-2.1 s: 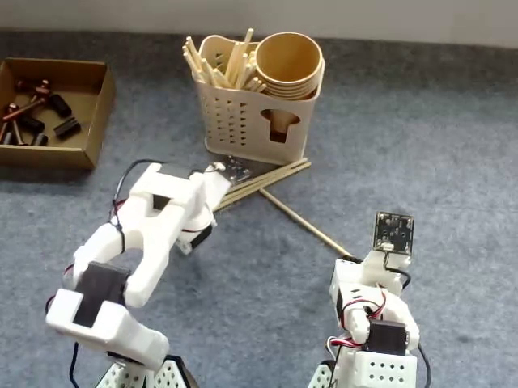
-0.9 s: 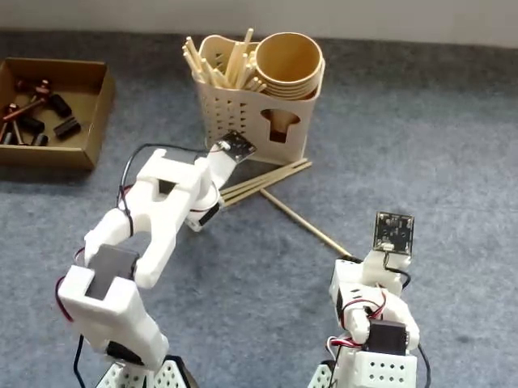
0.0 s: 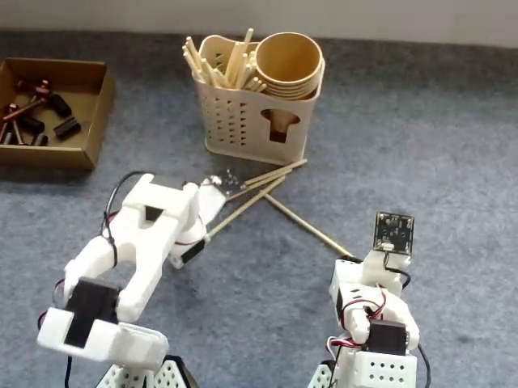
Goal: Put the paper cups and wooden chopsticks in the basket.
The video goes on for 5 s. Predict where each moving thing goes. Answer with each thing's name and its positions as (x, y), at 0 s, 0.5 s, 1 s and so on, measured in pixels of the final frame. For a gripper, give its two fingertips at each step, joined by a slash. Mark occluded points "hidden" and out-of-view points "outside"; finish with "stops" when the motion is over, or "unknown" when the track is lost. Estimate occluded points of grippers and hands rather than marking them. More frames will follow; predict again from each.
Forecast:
wooden chopstick: (238, 213) (217, 226) (213, 229) (213, 229) (213, 229) (213, 229) (213, 229) (214, 228) hidden hidden hidden
left gripper: (183, 244)/(189, 251) (157, 263)/(163, 269) (142, 262)/(156, 275) (174, 241)/(192, 256) (194, 227)/(211, 243) (207, 216)/(225, 232) (215, 211)/(231, 226) (217, 212)/(230, 225) (214, 217)/(222, 225) (210, 219)/(216, 223) (206, 203)/(212, 208)

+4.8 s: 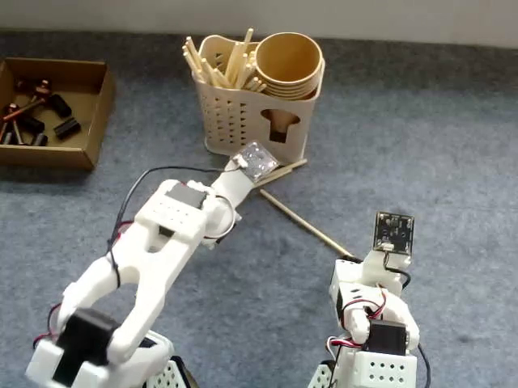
wooden chopstick: hidden hidden hidden (190, 113) hidden hidden hidden (227, 74) (229, 77) hidden hidden
left gripper: (208, 217)/(214, 221) (202, 182)/(208, 185) (194, 123)/(202, 125) (183, 70)/(193, 71) (181, 27)/(193, 27) (191, 0)/(204, 0) (200, 0)/(211, 0) (205, 2)/(215, 3) (200, 1)/(225, 5) (222, 4)/(253, 12) (235, 44)/(266, 61)

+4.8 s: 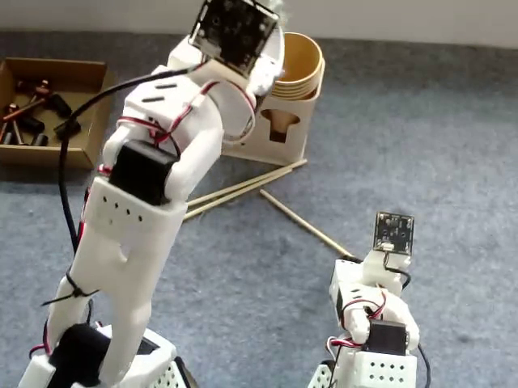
wooden chopstick: (243, 184) (243, 184) (243, 184) (243, 184) (243, 184) (243, 185) (242, 185) (241, 184) (239, 183) (240, 179) (242, 167)
left gripper: (240, 6)/(274, 18) (229, 100)/(255, 125) (221, 157)/(241, 186) (219, 180)/(234, 206) (219, 187)/(232, 209) (219, 186)/(229, 204) (220, 187)/(227, 199) (219, 187)/(225, 196) (217, 188)/(222, 195) (217, 186)/(221, 192) (221, 177)/(226, 182)

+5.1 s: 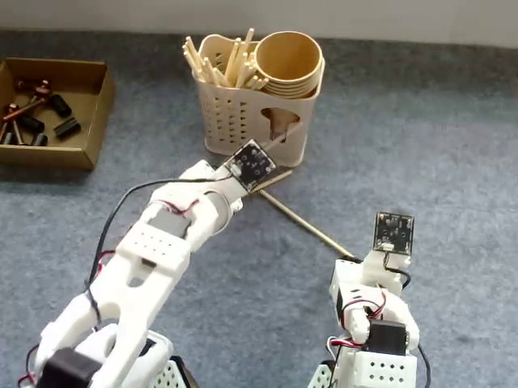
wooden chopstick: (243, 165) (229, 160) (215, 186) (204, 206) (204, 206) (204, 206) (204, 209) (201, 214) (201, 185) (205, 133) (210, 82)
left gripper: (223, 175)/(227, 180) (224, 159)/(231, 165) (208, 181)/(220, 195) (197, 199)/(212, 220) (205, 199)/(214, 221) (212, 199)/(215, 221) (214, 205)/(215, 217) (211, 211)/(212, 217) (209, 170)/(212, 176) (210, 99)/(216, 103) (210, 29)/(219, 31)

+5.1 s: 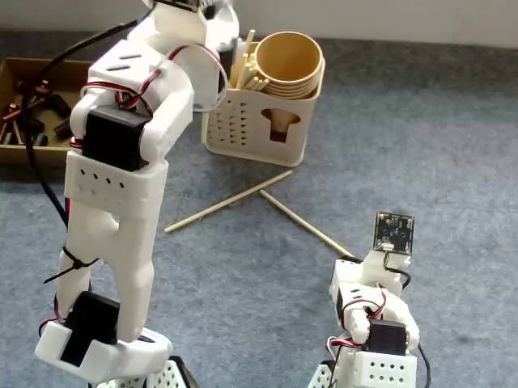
wooden chopstick: (210, 71) (217, 53) (221, 39) (219, 41) (214, 60) (205, 107) (196, 154) (194, 163) stops
left gripper: (210, 15)/(220, 16) (212, 11)/(221, 12) (212, 8)/(221, 9) (205, 9)/(221, 11) (183, 16)/(224, 23) (137, 37)/(176, 40) (90, 59)/(129, 58) (84, 118)/(121, 113) (74, 155)/(108, 148) (76, 191)/(108, 182) (94, 214)/(125, 206)
right gripper: (358, 262)/(367, 264) (358, 262)/(367, 264) (358, 262)/(367, 264) (358, 262)/(367, 264) (358, 262)/(367, 264) (358, 262)/(367, 264) (358, 262)/(367, 264) (360, 262)/(369, 263) (363, 260)/(372, 261) (357, 256)/(368, 255) (333, 248)/(350, 242)

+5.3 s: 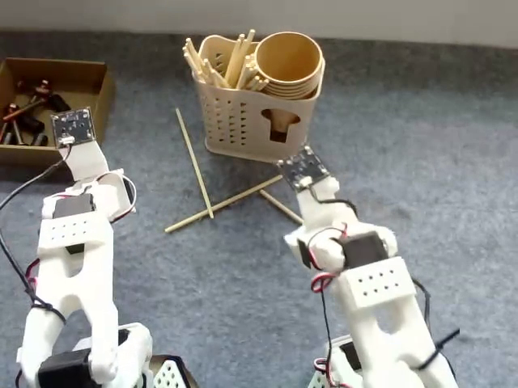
wooden chopstick: (312, 228) (312, 228) (304, 238) (301, 250) (299, 254) (299, 259) (299, 264) (299, 267) hidden hidden hidden
right gripper: (308, 241)/(330, 230) (297, 240)/(319, 227) (296, 243)/(313, 233) (300, 254)/(309, 248) (300, 259)/(307, 254) (300, 241)/(308, 236) (301, 217)/(310, 214) (294, 186)/(306, 181) (275, 229)/(292, 219) (269, 242)/(286, 232) (272, 235)/(285, 228)

